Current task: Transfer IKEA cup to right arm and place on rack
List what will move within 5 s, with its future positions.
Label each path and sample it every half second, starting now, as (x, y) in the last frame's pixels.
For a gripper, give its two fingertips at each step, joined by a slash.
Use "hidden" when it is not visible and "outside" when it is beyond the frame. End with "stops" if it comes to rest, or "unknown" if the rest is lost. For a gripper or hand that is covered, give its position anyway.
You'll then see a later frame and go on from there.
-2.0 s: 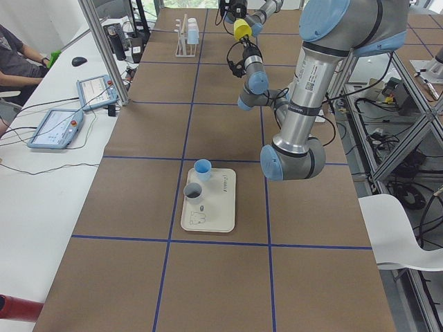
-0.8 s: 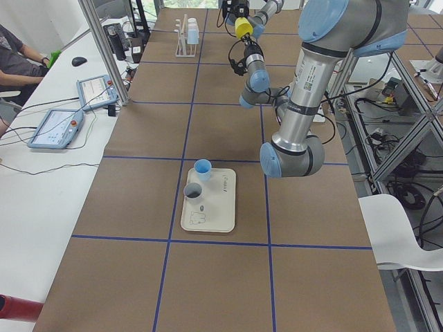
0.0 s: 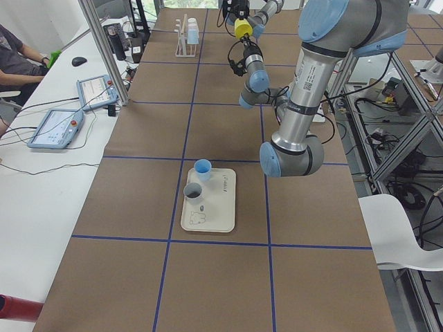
yellow cup: (243, 28) (236, 28) (228, 28) (213, 23) (196, 17) (178, 10) (174, 12) (174, 16) (175, 20) (175, 24) (176, 26)
robot's left gripper: (247, 36)/(246, 35) (248, 43)/(241, 33) (234, 62)/(225, 48) (213, 80)/(207, 63) (195, 100)/(192, 81) (176, 118)/(175, 99) (166, 135)/(166, 115) (167, 138)/(167, 118) stops
robot's right gripper: (241, 21)/(240, 34) (241, 20)/(240, 34) (232, 20)/(231, 33) (205, 22)/(204, 30) (187, 17)/(186, 19) (178, 11)/(178, 9) (174, 12)/(173, 9) (172, 17)/(172, 13) (174, 23)/(174, 19) (175, 26)/(175, 21) (176, 28)/(176, 24)

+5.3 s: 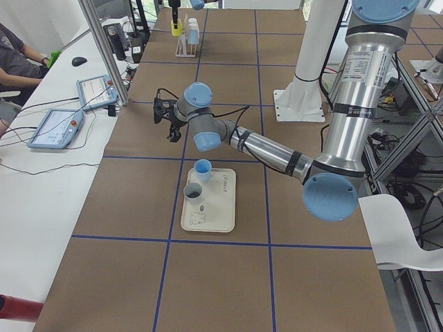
grey cup: (193, 194) (193, 194) (193, 194) (193, 194) (193, 194) (193, 192) (192, 187) (192, 181) (196, 151) (202, 111) (208, 75)
robot's left gripper: (169, 138)/(169, 117) (170, 143)/(171, 123) (172, 168)/(177, 149) (182, 199)/(187, 180) (186, 202)/(188, 186) (193, 206)/(194, 193) (198, 201)/(198, 197) (194, 191)/(194, 191) (195, 163)/(195, 162) (201, 120)/(201, 120) (213, 80)/(213, 79)
robot's right gripper: (177, 30)/(177, 25) (177, 32)/(177, 26) (175, 28)/(174, 22) (180, 21)/(179, 16) (184, 19)/(184, 14) (185, 19)/(185, 14) (185, 18)/(185, 14) (185, 18)/(185, 13) (186, 16)/(186, 12) (192, 17)/(193, 15) (199, 26)/(201, 26)

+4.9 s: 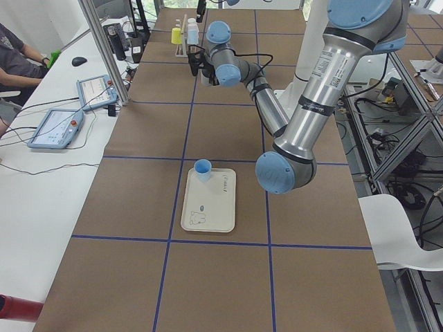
grey cup: (207, 77) (213, 61) (219, 44) (220, 38) (220, 36) (222, 34) (226, 33) (228, 31) (230, 30) stops
robot's left gripper: (211, 84)/(211, 83) (218, 62)/(218, 62) (224, 48)/(224, 47) (225, 47)/(224, 46) (223, 44)/(223, 44) (226, 42)/(226, 42) (231, 39)/(231, 39) (234, 36)/(233, 36) (235, 35)/(235, 35) stops
robot's right gripper: (198, 24)/(200, 23) (207, 37)/(208, 41) (218, 33)/(218, 44) (221, 26)/(222, 40) (222, 21)/(222, 37) (226, 20)/(226, 37) (230, 18)/(229, 36) stops

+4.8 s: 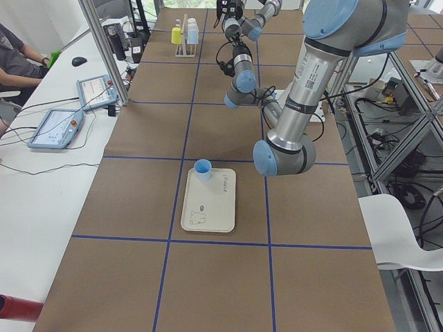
grey cup: (232, 29) (232, 29) (232, 28) (230, 28) (224, 27) (209, 29) (195, 22) (180, 16) (165, 9) (169, 9) (174, 12)
robot's left gripper: (238, 35)/(237, 34) (238, 34)/(238, 34) (238, 35)/(237, 34) (239, 40)/(228, 28) (225, 50)/(213, 37) (210, 61)/(200, 45) (200, 85)/(195, 65) (185, 106)/(184, 86) (170, 126)/(171, 106) (164, 140)/(166, 119) (164, 145)/(166, 125)
robot's right gripper: (231, 17)/(230, 35) (231, 18)/(231, 34) (232, 18)/(231, 33) (231, 19)/(230, 33) (225, 16)/(225, 30) (211, 20)/(210, 32) (186, 26)/(186, 33) (166, 21)/(167, 22) (165, 7)/(166, 5) (171, 7)/(172, 4) (176, 11)/(176, 7)

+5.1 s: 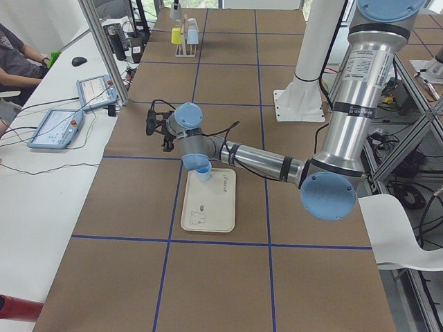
grey cup: (175, 12) (174, 14) (174, 16) (175, 18) (176, 20) (177, 22) (178, 26) stops
robot's left gripper: (164, 145)/(166, 125) (165, 146)/(167, 125) (166, 146)/(168, 125) (166, 145)/(168, 124) (166, 143)/(169, 123) (166, 143)/(169, 122) (166, 142)/(169, 122) (167, 147)/(170, 127) (166, 162)/(170, 142) (177, 177)/(179, 158) (193, 178)/(194, 160)
robot's right gripper: (177, 11)/(176, 8) (176, 13)/(176, 10) (174, 15)/(174, 11) (175, 17)/(175, 13) (175, 19)/(176, 15) (177, 22)/(177, 18) (178, 25)/(179, 21) (178, 26)/(179, 21) (176, 22)/(176, 17) (181, 18)/(182, 14) (186, 17)/(187, 13)

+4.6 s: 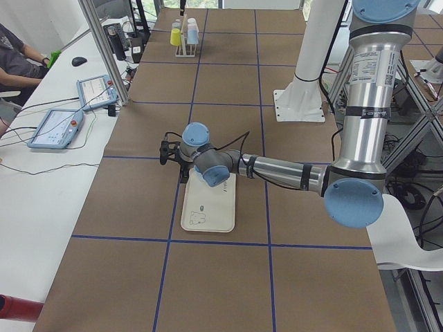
blue cup: (203, 170) (203, 170) (203, 170) (203, 170) (203, 170) (204, 168) (206, 166) (207, 156) (207, 134) (205, 104) (202, 75)
robot's left gripper: (182, 179)/(184, 160) (195, 178)/(196, 160) (200, 179)/(203, 162) (201, 182)/(205, 167) (200, 183)/(202, 167) (201, 183)/(203, 173) (206, 174)/(206, 174) (206, 164)/(207, 164) (205, 136)/(205, 135) (205, 99)/(205, 99) (206, 78)/(206, 77)
robot's right gripper: (183, 17)/(184, 13) (187, 17)/(188, 13) (188, 17)/(188, 14) (188, 18)/(189, 14) (189, 19)/(190, 15) (189, 19)/(190, 15) (189, 19)/(190, 16) (189, 20)/(190, 16) (189, 21)/(190, 17) (190, 27)/(191, 24) (183, 31)/(187, 30)

